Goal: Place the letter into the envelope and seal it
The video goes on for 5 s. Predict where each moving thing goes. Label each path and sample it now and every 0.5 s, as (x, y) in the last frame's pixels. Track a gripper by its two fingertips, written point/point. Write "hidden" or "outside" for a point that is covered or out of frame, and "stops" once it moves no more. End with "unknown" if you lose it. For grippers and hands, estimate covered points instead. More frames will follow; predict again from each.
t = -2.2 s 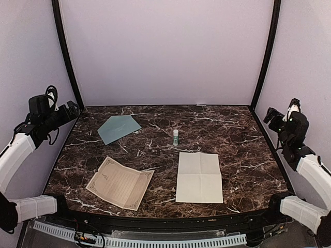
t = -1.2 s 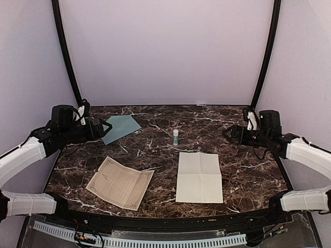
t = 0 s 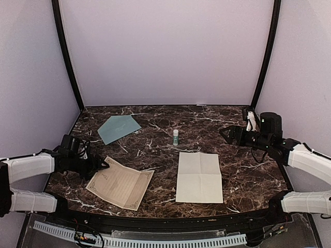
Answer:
beige decorated letter: (121, 184) (123, 183) (123, 183) (124, 183) (128, 158) (136, 119) (153, 103) (160, 100) (170, 98) (180, 97) (184, 97)
robot's left gripper: (99, 173)/(109, 166) (104, 174)/(110, 170) (106, 173)/(110, 170) (108, 171)/(109, 171) (110, 142)/(110, 142) (125, 108)/(125, 108) (131, 91)/(131, 91) (133, 89)/(133, 89) (135, 91)/(136, 91) (128, 97)/(134, 96) (107, 95)/(116, 92)
robot's right gripper: (220, 131)/(234, 133) (220, 132)/(234, 134) (220, 131)/(234, 134) (220, 132)/(234, 134) (220, 124)/(234, 127) (208, 116)/(220, 119) (192, 112)/(202, 113) (184, 108)/(188, 108) (185, 104)/(186, 104) (200, 100)/(201, 100) (203, 100)/(204, 100)

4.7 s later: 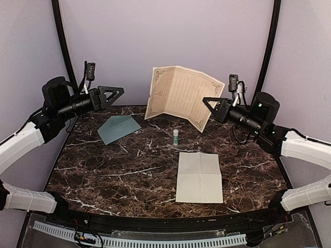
beige decorated letter: (183, 96) (185, 97) (184, 103) (184, 106) (184, 109) (184, 111) (184, 111) (180, 111) (179, 111) (178, 117) (178, 136)
robot's left gripper: (116, 92)/(123, 90) (107, 104)/(116, 99) (136, 111)/(143, 113) (149, 111)/(156, 118) (158, 110)/(165, 117) (163, 111)/(169, 119) (163, 109)/(170, 117) (163, 106)/(169, 112) (164, 107)/(166, 109) (166, 111)/(166, 111) (167, 128)/(168, 129)
robot's right gripper: (204, 99)/(204, 99) (204, 99)/(204, 99) (198, 102)/(198, 101) (194, 102)/(194, 102) (192, 104)/(193, 104) (192, 106)/(192, 106) (190, 107)/(190, 107) (189, 108)/(189, 108) (189, 109)/(190, 109) (190, 109)/(194, 109) (200, 97)/(209, 93)

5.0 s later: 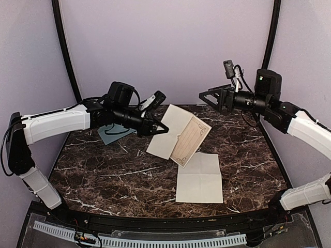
beige decorated letter: (178, 135) (179, 150) (181, 152) (182, 153) (184, 147) (187, 142) (189, 137) (190, 137) (190, 138) (187, 143) (184, 148)
robot's left gripper: (168, 130)/(168, 130) (170, 144)/(170, 144) (172, 146)/(172, 146) (174, 137)/(175, 143) (174, 133)/(174, 133) (172, 139)/(172, 139) (166, 140)/(167, 143) (162, 141)/(163, 147) (159, 143)/(160, 143) (164, 128)/(166, 137) (169, 134)/(172, 142)
robot's right gripper: (199, 96)/(208, 92) (182, 122)/(185, 117) (179, 128)/(179, 128) (179, 130)/(179, 130) (180, 130)/(180, 130) (187, 114)/(187, 114) (192, 112)/(192, 111) (193, 112)/(193, 111) (193, 113)/(193, 113) (188, 118)/(188, 118) (184, 125)/(184, 125)

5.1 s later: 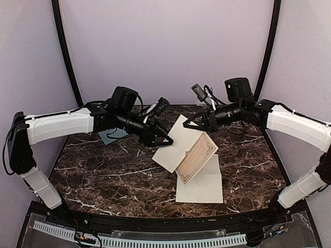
beige decorated letter: (184, 149) (183, 147) (182, 137) (169, 116) (166, 115) (164, 116) (162, 118) (161, 119) (162, 119) (165, 117) (163, 120)
robot's left gripper: (170, 135)/(172, 143) (172, 141)/(173, 142) (169, 135)/(169, 135) (155, 113)/(155, 113) (155, 113)/(155, 113) (156, 116)/(156, 116) (156, 118)/(156, 118) (157, 120)/(157, 120) (158, 119)/(157, 121) (149, 107)/(149, 114) (157, 121)/(157, 123)
robot's right gripper: (184, 125)/(184, 125) (182, 124)/(182, 124) (192, 109)/(198, 104) (200, 108)/(211, 107) (182, 123)/(189, 118) (176, 123)/(180, 118) (171, 123)/(173, 119) (169, 118)/(170, 116) (168, 117)/(168, 117) (171, 115)/(171, 114) (169, 118)/(169, 118)

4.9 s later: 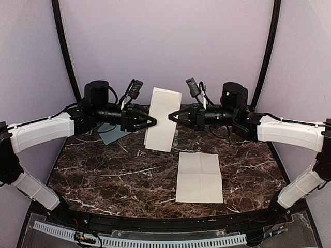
beige decorated letter: (163, 119) (162, 121) (161, 122) (161, 123) (161, 128) (160, 132) (155, 125) (147, 113) (148, 109) (149, 105) (151, 108)
robot's left gripper: (156, 118)/(156, 122) (157, 123)/(157, 123) (157, 124)/(157, 124) (157, 125)/(157, 125) (158, 123)/(156, 127) (158, 122)/(157, 123) (148, 112)/(148, 112) (141, 103)/(141, 103) (141, 100)/(140, 104) (145, 108)/(145, 109) (146, 111)/(146, 112)
robot's right gripper: (169, 117)/(169, 117) (168, 119)/(169, 116) (172, 107)/(173, 104) (175, 98)/(176, 98) (175, 100)/(175, 100) (171, 108)/(171, 108) (169, 113)/(170, 110) (159, 130)/(160, 128) (158, 128)/(158, 128) (158, 124)/(158, 123) (158, 112)/(159, 110)

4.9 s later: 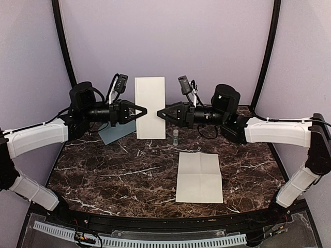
beige decorated letter: (151, 108) (154, 110) (187, 100) (197, 108) (195, 111) (194, 113) (192, 114) (193, 114) stops
teal envelope: (118, 129) (118, 129) (118, 129) (118, 129) (118, 129) (119, 129) (120, 129) (124, 134) (128, 138) (135, 145) (144, 153)
robot's left gripper: (146, 111)/(146, 111) (150, 112)/(149, 117) (130, 100)/(138, 104) (111, 112)/(122, 109) (106, 114)/(117, 111) (111, 119)/(118, 116) (113, 120)/(117, 119) (116, 121)/(116, 121) (117, 122)/(117, 122) (129, 133)/(129, 133) (141, 144)/(142, 144)
robot's right gripper: (158, 113)/(159, 111) (160, 105)/(160, 105) (193, 97)/(193, 97) (202, 105)/(202, 105) (200, 107)/(200, 107) (197, 110)/(197, 110) (197, 111)/(197, 111) (197, 111)/(197, 111) (199, 109)/(199, 109) (200, 112)/(200, 112) (200, 113)/(200, 113)

